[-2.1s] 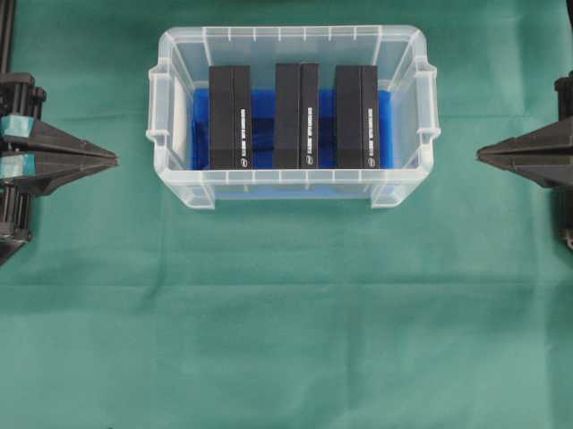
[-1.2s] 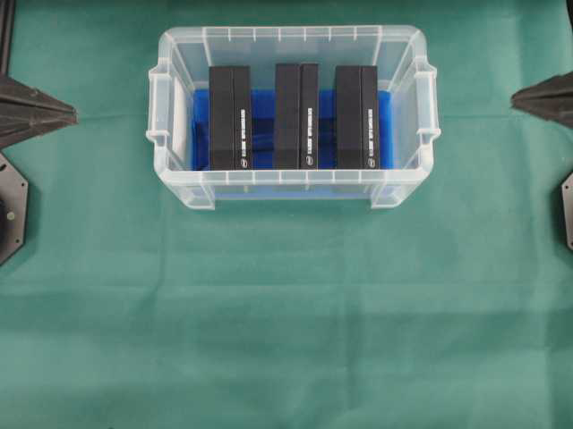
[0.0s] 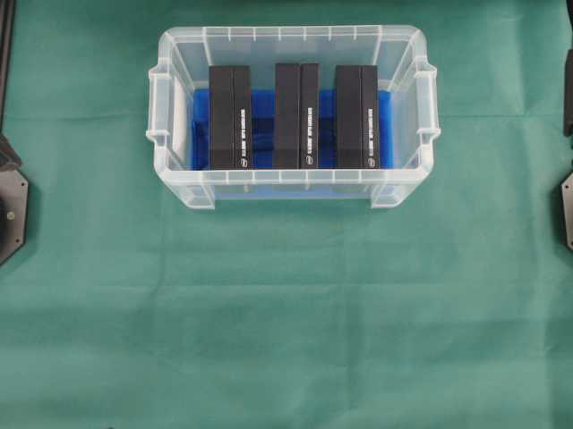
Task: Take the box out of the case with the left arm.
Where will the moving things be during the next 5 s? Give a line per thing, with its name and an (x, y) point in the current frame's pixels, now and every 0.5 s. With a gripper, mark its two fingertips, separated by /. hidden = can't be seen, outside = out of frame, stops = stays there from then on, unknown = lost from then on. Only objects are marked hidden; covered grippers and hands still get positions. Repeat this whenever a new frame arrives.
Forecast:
robot's left gripper: (12, 155)/(13, 156) outside/(1, 155) (2, 129)/(3, 129) (2, 76)/(4, 76) (2, 75)/(16, 76) outside/(44, 78) outside/(56, 79) (65, 76)/(135, 82) (175, 65)/(245, 73) (253, 68)/(323, 76) (270, 74)/(339, 83)

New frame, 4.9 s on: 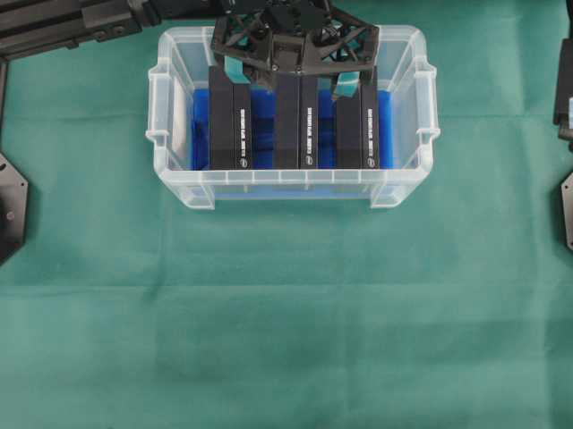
black camera box: (296, 123) (296, 123) (296, 123) (296, 123) (296, 123) (296, 123) (296, 123) (296, 123) (295, 123) (295, 118) (297, 108)
robot's left gripper: (272, 73)/(341, 82) (273, 77)/(341, 84) (273, 79)/(342, 86) (273, 81)/(341, 89) (269, 98)/(332, 106) (270, 107)/(330, 114) (268, 113)/(326, 119) (270, 113)/(329, 117) (277, 114)/(321, 117) (280, 115)/(318, 116) (282, 92)/(324, 94)

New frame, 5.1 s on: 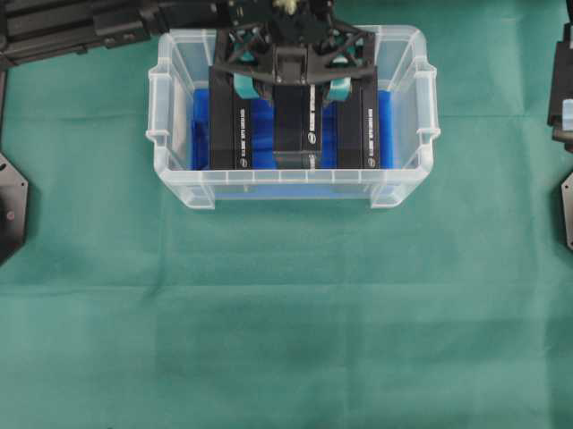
black camera box: (297, 106) (292, 84) (291, 82) (291, 81) (290, 88) (287, 133) (284, 219) (280, 287) (274, 281) (271, 276) (276, 276)
robot's left gripper: (281, 87)/(324, 89) (271, 57)/(319, 57) (269, 55)/(317, 55) (269, 55)/(317, 55) (269, 54)/(317, 55) (269, 104)/(319, 104) (266, 217)/(318, 219) (259, 260)/(312, 262) (259, 263)/(306, 266) (259, 272)/(299, 274) (269, 275)/(308, 276)

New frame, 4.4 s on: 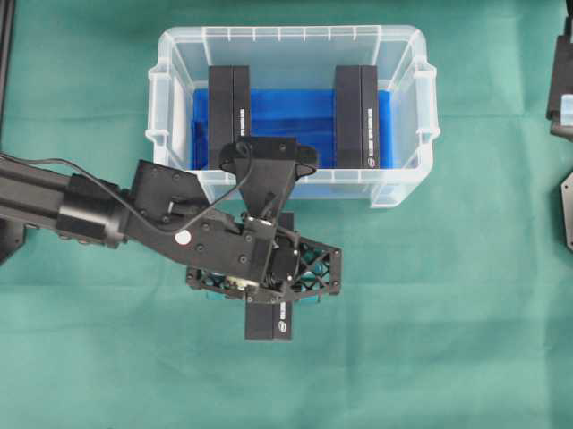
black camera box: (269, 276) (275, 276) (281, 276) (287, 275) (288, 275) stops
robot's left gripper: (254, 270)/(296, 272) (265, 274)/(304, 275) (270, 276)/(308, 278) (271, 270)/(314, 273) (253, 266)/(314, 270) (268, 255)/(335, 258) (268, 222)/(346, 226) (259, 224)/(337, 228) (155, 230)/(230, 240) (53, 220)/(123, 232) (45, 160)/(114, 169)

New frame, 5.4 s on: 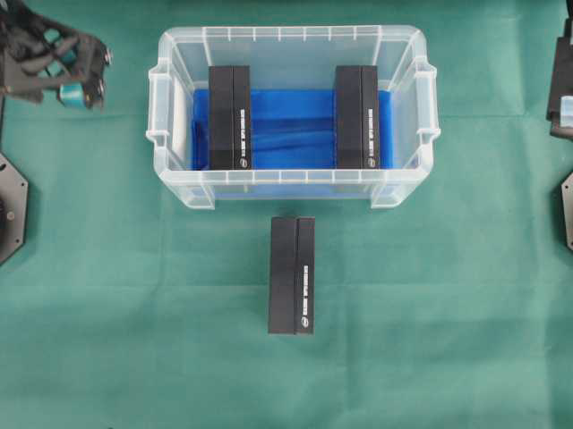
robot's left gripper: (33, 84)/(101, 90) (27, 66)/(96, 71) (59, 63)/(127, 69) (149, 63)/(218, 68) (204, 69)/(272, 78) (193, 72)/(262, 81) (193, 72)/(262, 81) (192, 72)/(262, 81) (191, 80)/(259, 88) (196, 100)/(260, 106) (201, 118)/(261, 123)

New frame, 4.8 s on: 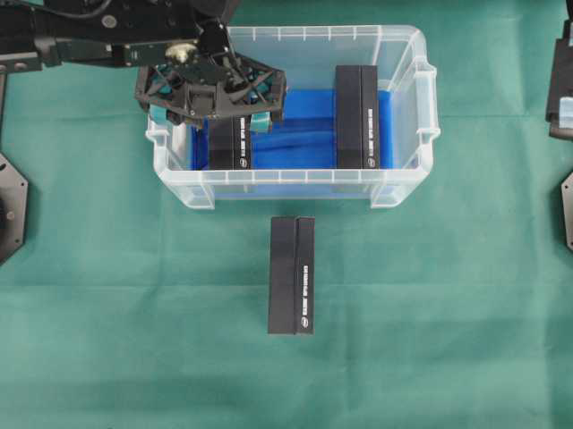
black camera box: (231, 125) (231, 125) (231, 125) (231, 125) (231, 124) (227, 116) (220, 101) (216, 93) stops
robot's left gripper: (200, 112)/(262, 117) (205, 125)/(263, 130) (212, 126)/(264, 130) (219, 126)/(257, 128) (218, 126)/(256, 128) (215, 108)/(256, 111) (197, 72)/(243, 72) (189, 54)/(238, 54) stops

